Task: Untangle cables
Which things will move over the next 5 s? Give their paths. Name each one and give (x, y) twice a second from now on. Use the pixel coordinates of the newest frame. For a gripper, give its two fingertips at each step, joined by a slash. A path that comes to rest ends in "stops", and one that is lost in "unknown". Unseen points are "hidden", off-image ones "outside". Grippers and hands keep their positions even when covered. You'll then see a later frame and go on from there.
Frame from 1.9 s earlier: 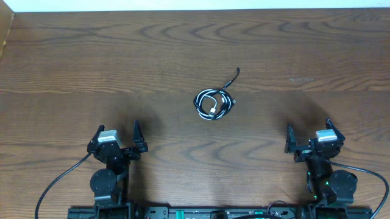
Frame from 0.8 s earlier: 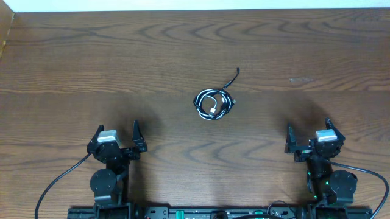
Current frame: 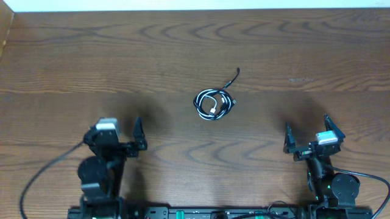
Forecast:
black cable: (217, 100) (217, 100) (217, 100) (217, 100) (217, 100) (217, 100) (218, 100) (216, 83) (220, 72) (217, 66) (219, 69)
white cable: (214, 104) (214, 104) (214, 104) (214, 104) (214, 104) (214, 104) (214, 104) (213, 85) (217, 74) (214, 68) (217, 69)
robot's left gripper: (106, 120)/(139, 118) (114, 89)/(147, 90) (125, 69)/(159, 72) (163, 77)/(191, 83) (183, 95)/(197, 92) (187, 104)/(197, 101) (196, 104)/(197, 104) (203, 78)/(204, 78) (204, 67)/(205, 66) (200, 62)/(201, 61) (207, 62)/(208, 61)
robot's right gripper: (287, 122)/(322, 115) (288, 113)/(323, 105) (283, 73)/(315, 63) (277, 62)/(305, 54) (276, 62)/(300, 57) (276, 64)/(300, 60) (275, 65)/(299, 62) (266, 65)/(289, 60) (243, 66)/(260, 65) (224, 71)/(239, 75) (218, 73)/(233, 78)

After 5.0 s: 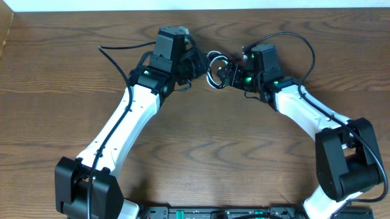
black cable: (219, 69) (232, 82) (238, 87) (240, 87) (240, 87) (241, 87) (241, 87) (243, 91) (241, 89) (235, 75) (234, 69)
white cable: (217, 69) (233, 83) (240, 88) (241, 88) (242, 88) (243, 88) (242, 88) (243, 92) (241, 92) (236, 78) (233, 71)
robot's left gripper: (207, 62)/(208, 61) (210, 65)/(211, 65) (197, 53)/(198, 53) (206, 69)/(216, 67) (217, 80)/(227, 78) (220, 82)/(227, 81) (216, 82)/(220, 82) (225, 88)/(228, 88) (226, 80)/(226, 80) (231, 64)/(232, 63) (240, 51)/(241, 51)
robot's right gripper: (218, 73)/(233, 78) (235, 76)/(251, 81) (249, 87)/(265, 91) (252, 77)/(269, 80) (261, 76)/(279, 80) (261, 77)/(279, 82) (260, 78)/(279, 83) (256, 78)/(275, 82) (250, 75)/(270, 78) (232, 62)/(244, 68) (227, 61)/(236, 67)

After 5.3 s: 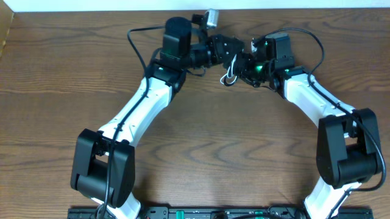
black cable: (233, 66) (230, 63) (239, 85) (241, 87) (241, 87) (241, 88) (242, 88) (235, 86) (232, 75) (224, 78) (212, 71)
white cable: (231, 69) (229, 67) (241, 88) (243, 89) (244, 88) (244, 88) (243, 86) (235, 84) (232, 79) (223, 86) (211, 81)
robot's left gripper: (242, 43)/(243, 43) (215, 30)/(215, 30) (187, 31)/(188, 30) (204, 59)/(205, 59) (214, 69)/(216, 69) (211, 88)/(223, 84) (219, 87)/(220, 86) (234, 58)/(235, 58) (234, 54)/(235, 54) (235, 54)/(236, 54) (233, 45)/(234, 45)
robot's right gripper: (225, 65)/(234, 71) (225, 70)/(233, 76) (244, 84)/(253, 91) (253, 80)/(258, 82) (264, 70)/(273, 74) (271, 70)/(282, 75) (272, 71)/(283, 76) (252, 61)/(263, 63) (237, 54)/(246, 57) (218, 65)/(224, 68) (209, 75)/(215, 78)

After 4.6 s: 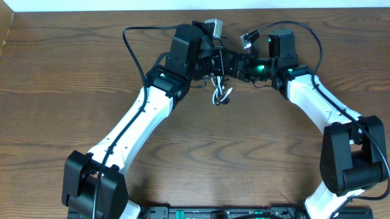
black cable: (221, 79) (209, 69) (198, 59) (188, 64) (188, 75) (197, 83) (201, 88) stops
white cable: (220, 89) (209, 79) (199, 70) (189, 73) (192, 82) (203, 90) (210, 95) stops
robot's left gripper: (235, 54)/(236, 54) (233, 39)/(234, 39) (203, 15)/(204, 15) (186, 26)/(187, 25) (209, 54)/(210, 53) (204, 72)/(205, 71) (176, 74)/(190, 71) (204, 93)/(216, 98) (212, 98)/(222, 105) (210, 96)/(219, 104) (214, 99)/(221, 106)
robot's right gripper: (215, 66)/(222, 70) (208, 79)/(213, 82) (212, 89)/(216, 92) (219, 72)/(227, 72) (240, 71)/(251, 71) (257, 68)/(269, 70) (257, 68)/(270, 71) (257, 68)/(271, 71) stops

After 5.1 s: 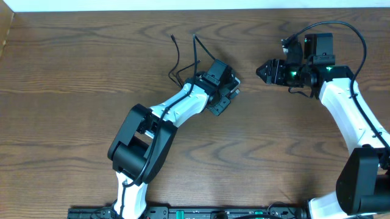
black cable: (201, 88) (201, 80) (210, 72) (217, 65) (218, 64) (224, 63) (232, 74) (234, 76) stops
white cable: (211, 95) (210, 86) (220, 69) (227, 55) (227, 57) (234, 60) (246, 75) (248, 74) (248, 74) (250, 75) (246, 82)
robot's left gripper: (216, 100)/(220, 105) (221, 91)/(222, 91) (226, 53)/(227, 52) (229, 50)/(230, 49) (225, 49)/(225, 48) (242, 44)/(242, 43) (212, 15)/(212, 14) (217, 57)/(224, 54) (228, 65)/(237, 63) (236, 75)/(239, 74) (238, 73)/(239, 73)
robot's right gripper: (257, 71)/(271, 74) (255, 67)/(269, 70) (230, 62)/(241, 61) (222, 61)/(232, 60) (227, 57)/(235, 55) (235, 53)/(241, 54) (268, 74)/(268, 74) (272, 69)/(280, 72) (275, 74)/(283, 77) (270, 76)/(279, 79) (254, 72)/(261, 73)

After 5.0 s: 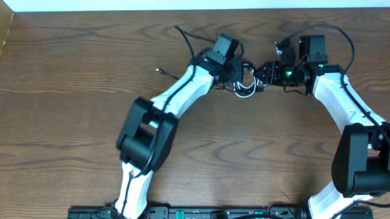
black cable: (232, 78) (231, 75) (235, 78) (240, 91) (235, 100) (235, 100) (235, 100) (235, 100) (232, 103) (231, 105) (230, 106)
white cable: (246, 82) (247, 69) (254, 58) (255, 62) (239, 79) (239, 79) (240, 79) (243, 79) (235, 81) (234, 78) (235, 74)
robot's left gripper: (238, 73)/(239, 73) (242, 57)/(243, 57) (259, 43)/(260, 43) (242, 2)/(242, 2) (233, 28)/(234, 28) (222, 60)/(232, 58) (221, 81)/(230, 78) (228, 77)/(229, 77) (250, 54)/(251, 54) (249, 34)/(250, 34) (250, 38)/(251, 38)
robot's right gripper: (254, 72)/(261, 73) (259, 62)/(267, 65) (252, 60)/(261, 64) (257, 84)/(264, 88) (257, 82)/(266, 86) (256, 82)/(266, 86) (255, 82)/(266, 86) (252, 83)/(263, 87) (253, 78)/(264, 82) (251, 78)/(261, 82) (246, 67)/(254, 68)

